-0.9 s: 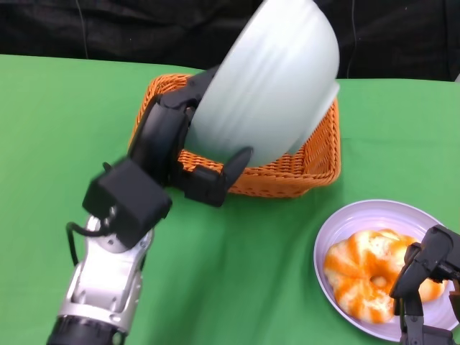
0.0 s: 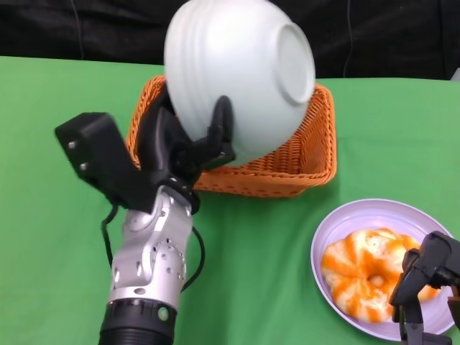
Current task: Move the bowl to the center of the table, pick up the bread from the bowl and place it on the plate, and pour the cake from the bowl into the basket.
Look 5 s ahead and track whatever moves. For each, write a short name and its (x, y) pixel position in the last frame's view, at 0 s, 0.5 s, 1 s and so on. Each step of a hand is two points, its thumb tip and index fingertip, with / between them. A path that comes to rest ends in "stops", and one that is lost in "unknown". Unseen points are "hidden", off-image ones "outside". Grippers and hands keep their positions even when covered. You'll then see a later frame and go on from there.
pale blue bowl: (236, 80) (215, 98) (194, 115) (216, 99) (224, 84) (228, 77) (209, 101) (221, 154) (232, 205) (212, 234) (207, 254)
salmon pink cake slice: hidden hidden (244, 160) (258, 157) (258, 157) (258, 157) (258, 157) hidden hidden (258, 157) (258, 157)
left robot hand: (224, 98)/(208, 86) (198, 102)/(196, 97) (172, 106)/(183, 108) (189, 96)/(198, 93) (186, 93)/(199, 86) (192, 97)/(198, 85) (195, 151)/(184, 116) (207, 231)/(206, 177) (207, 287)/(229, 247) (195, 313)/(218, 293) (187, 328)/(201, 316)

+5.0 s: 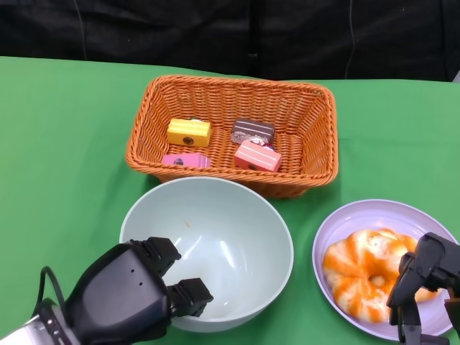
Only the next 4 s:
pale blue bowl: (207, 254) (198, 254) stops
left robot hand: (187, 328)/(201, 316) (179, 336)/(194, 322) (183, 341)/(212, 302) (200, 321)/(232, 267) (199, 286)/(223, 264) (178, 287)/(209, 290) (175, 293)/(197, 298) (172, 297)/(188, 299) (181, 304)/(192, 304)
right robot hand: (405, 297)/(390, 305) (404, 297)/(390, 306) (399, 304)/(386, 314) (388, 307)/(374, 315) (367, 298)/(350, 305) (341, 304)/(325, 311) (329, 318)/(314, 327) (331, 323)/(316, 334) (333, 320)/(318, 331)

